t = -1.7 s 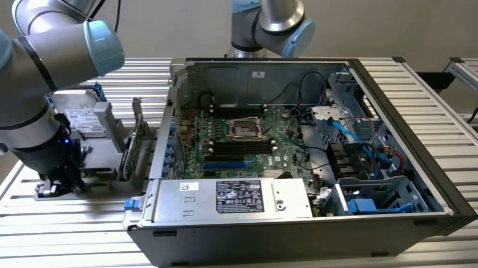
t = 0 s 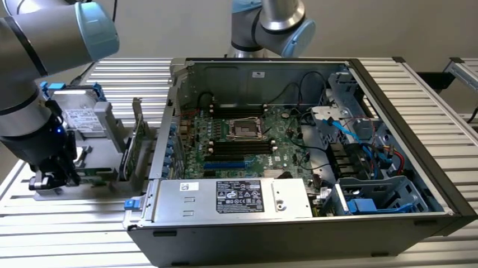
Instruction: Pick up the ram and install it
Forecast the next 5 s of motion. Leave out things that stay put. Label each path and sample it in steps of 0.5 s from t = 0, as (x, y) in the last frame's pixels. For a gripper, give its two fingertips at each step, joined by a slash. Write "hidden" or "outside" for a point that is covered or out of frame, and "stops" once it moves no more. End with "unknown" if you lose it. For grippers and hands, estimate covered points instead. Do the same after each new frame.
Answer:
green RAM stick: (70, 179) (65, 173) (61, 167) (56, 161) (56, 156) (61, 151) (67, 146) (73, 141) (80, 137) (88, 133) (96, 129)
gripper: (73, 182)/(72, 183) (68, 176)/(68, 178) (63, 170)/(62, 172) (58, 163)/(58, 165) (61, 158)/(60, 160) (66, 153)/(66, 155) (72, 148)/(71, 150) (77, 143)/(77, 144) (84, 138)/(84, 140) (92, 134)/(92, 136) (101, 130)/(101, 132)

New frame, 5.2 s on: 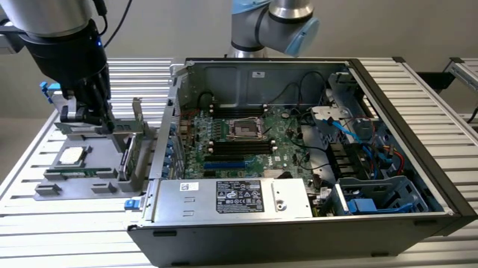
green RAM stick: (99, 127) (109, 124) (119, 120) (132, 118) (145, 115) (159, 114) (175, 113) (189, 112) (203, 112) (218, 112) (225, 111)
gripper: (105, 129)/(105, 130) (115, 125)/(114, 127) (125, 121)/(124, 123) (137, 118)/(137, 120) (151, 117)/(151, 119) (165, 116)/(165, 117) (179, 115)/(179, 116) (193, 114)/(193, 116) (207, 114)/(207, 115) (220, 114)/(220, 116) (233, 113)/(233, 115)

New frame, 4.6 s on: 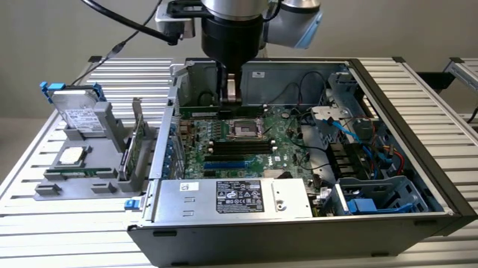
green RAM stick: (221, 112) (225, 111) (230, 110) (234, 108) (241, 108) (248, 112) (248, 115) (248, 118) (247, 121) (246, 125) (245, 128)
gripper: (223, 114)/(223, 116) (234, 113)/(235, 114) (237, 110)/(238, 112) (239, 109)/(239, 111) (245, 110)/(245, 111) (251, 112)/(252, 114) (251, 116)/(252, 117) (251, 119)/(251, 120) (251, 122)/(251, 124) (250, 125)/(250, 127) (249, 128)/(249, 130)

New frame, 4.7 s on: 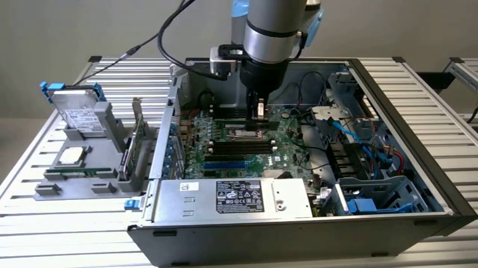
green RAM stick: (246, 126) (245, 129) (244, 133) (243, 136) (243, 139) stops
gripper: (250, 127)/(250, 128) (249, 130)/(249, 131) (249, 133)/(249, 134) (245, 138)/(245, 139) (245, 139)/(245, 140) stops

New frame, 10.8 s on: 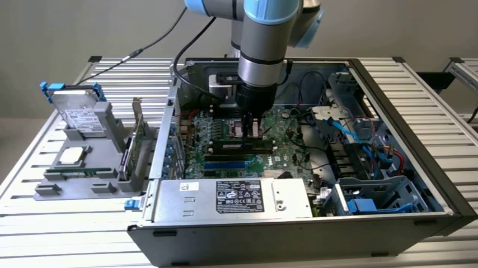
gripper: (246, 146)/(246, 147) (246, 146)/(246, 148) (245, 147)/(245, 148) (245, 147)/(245, 148) (245, 146)/(246, 150) (245, 142)/(246, 152) (245, 139)/(246, 150) (245, 134)/(247, 145) (245, 133)/(247, 143) (246, 136)/(246, 139) (246, 138)/(246, 138)

